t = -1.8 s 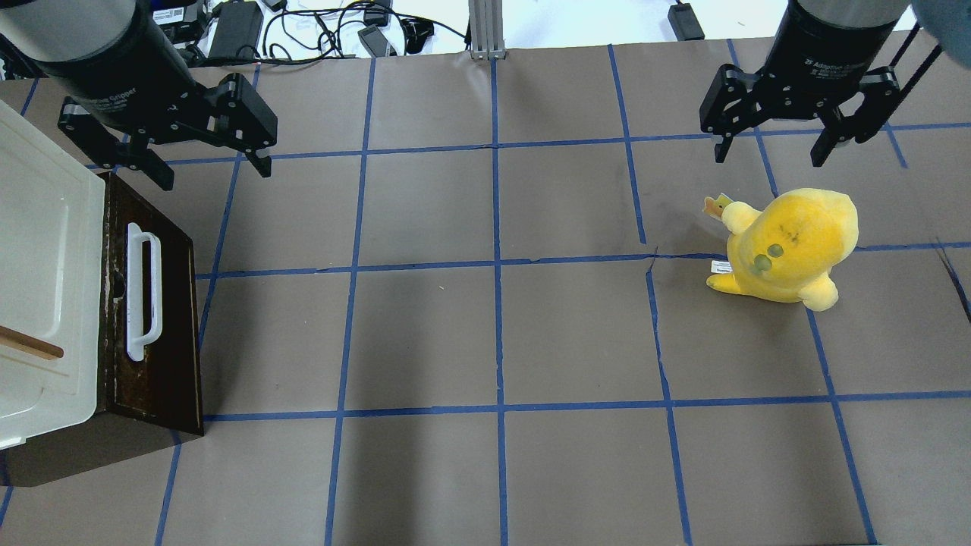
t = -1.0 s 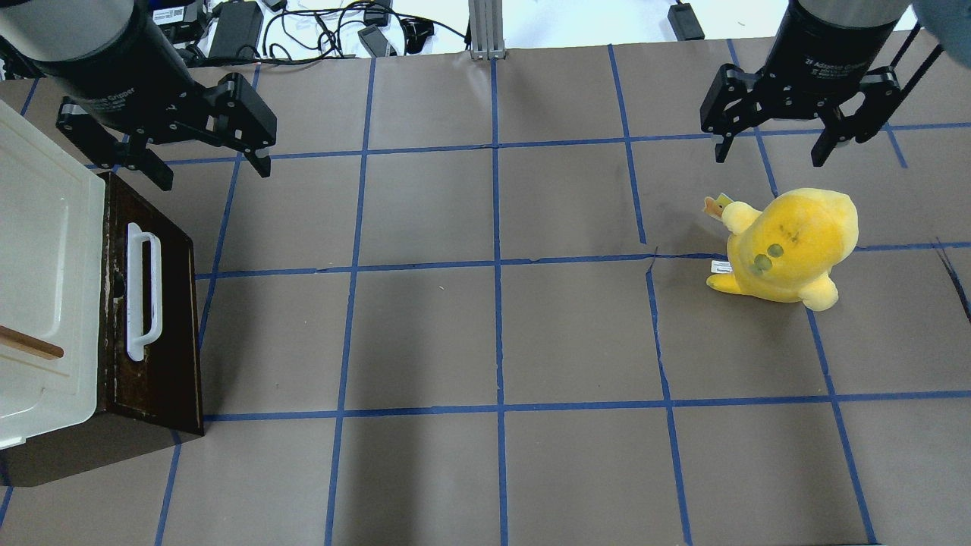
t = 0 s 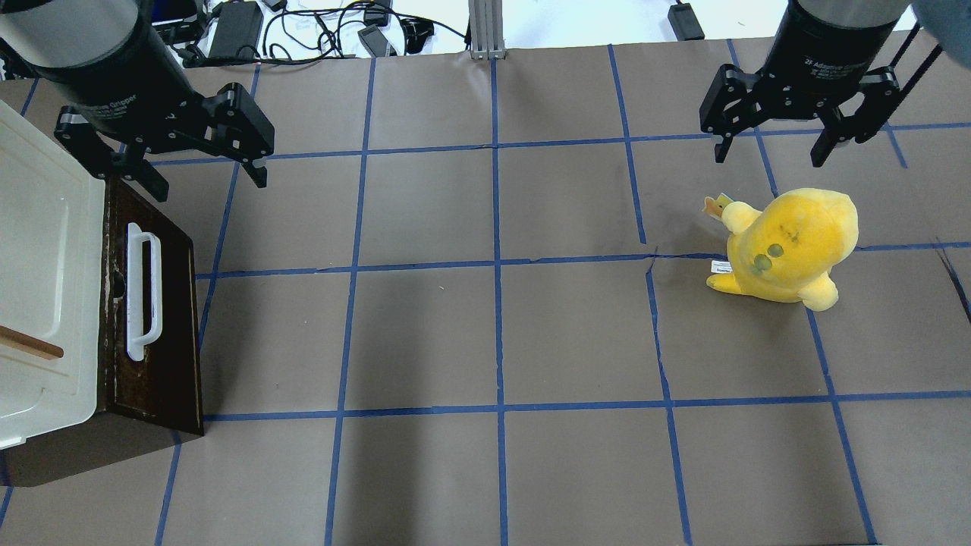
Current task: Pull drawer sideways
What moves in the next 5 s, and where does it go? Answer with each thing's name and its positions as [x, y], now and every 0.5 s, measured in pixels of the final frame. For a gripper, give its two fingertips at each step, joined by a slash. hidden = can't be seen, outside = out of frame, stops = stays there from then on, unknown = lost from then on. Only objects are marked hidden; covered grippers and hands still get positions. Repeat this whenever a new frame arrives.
robot's left gripper: [171, 195]/[261, 181] [189, 207]/[277, 205] [196, 263]/[272, 277] [179, 282]/[241, 310] [166, 261]/[215, 301] [163, 260]/[206, 300] [149, 264]/[195, 299] [129, 272]/[176, 302] [131, 281]/[162, 301] [139, 281]/[151, 290] [155, 273]/[166, 281]

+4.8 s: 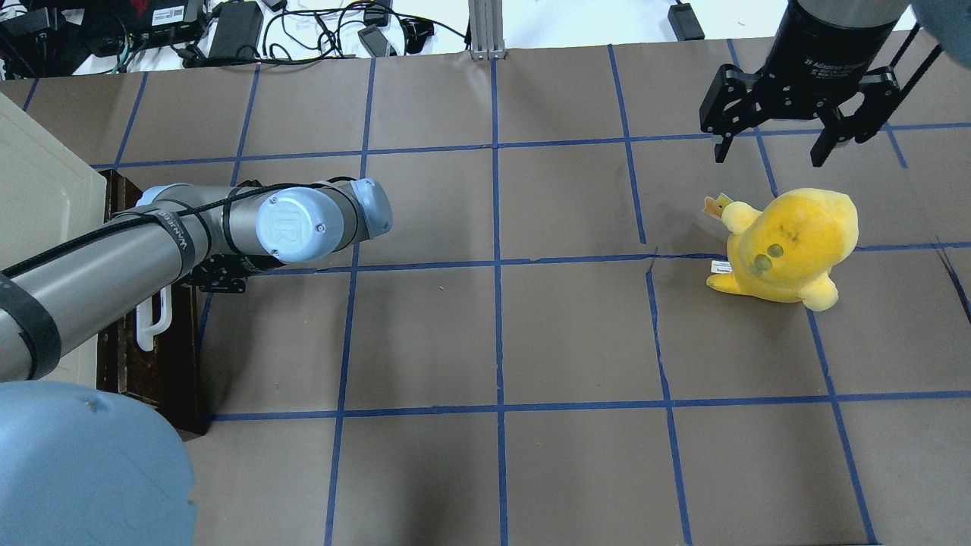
wooden drawer with white handle: [91, 297] [108, 296] [124, 294] [137, 293] [146, 293] [151, 293] [157, 293] [162, 293] stops
robot's left gripper: [148, 275]/[160, 283] [167, 270]/[178, 279] [183, 268]/[193, 277] [199, 265]/[209, 274] [209, 265]/[218, 274] [214, 262]/[223, 272] [222, 261]/[231, 269] [225, 261]/[234, 269] [224, 249]/[265, 274] [271, 232]/[336, 247] [289, 212]/[369, 214]

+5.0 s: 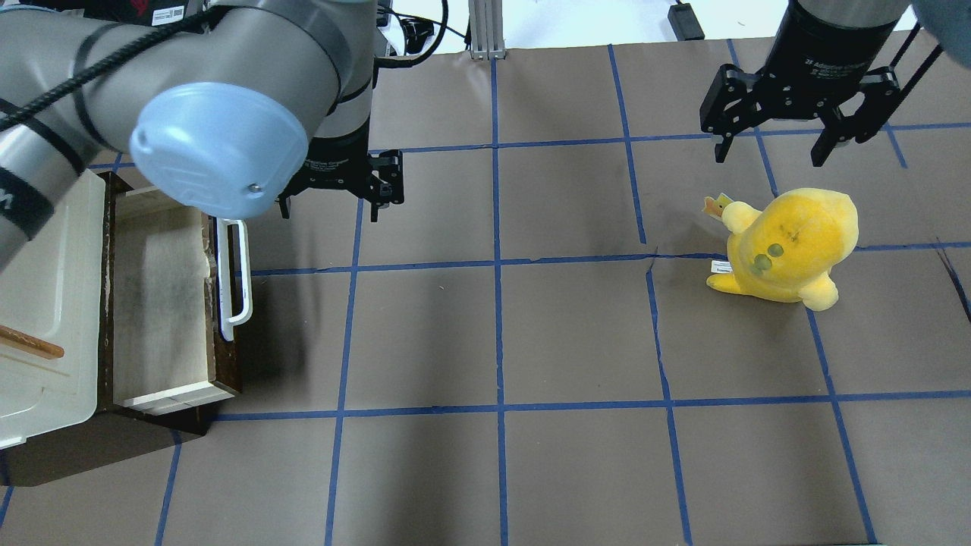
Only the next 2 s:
robot's left gripper: [290, 212]/[369, 214] [236, 221]/[324, 212] [178, 202]/[264, 190] [159, 171]/[247, 158] [160, 160]/[248, 147]

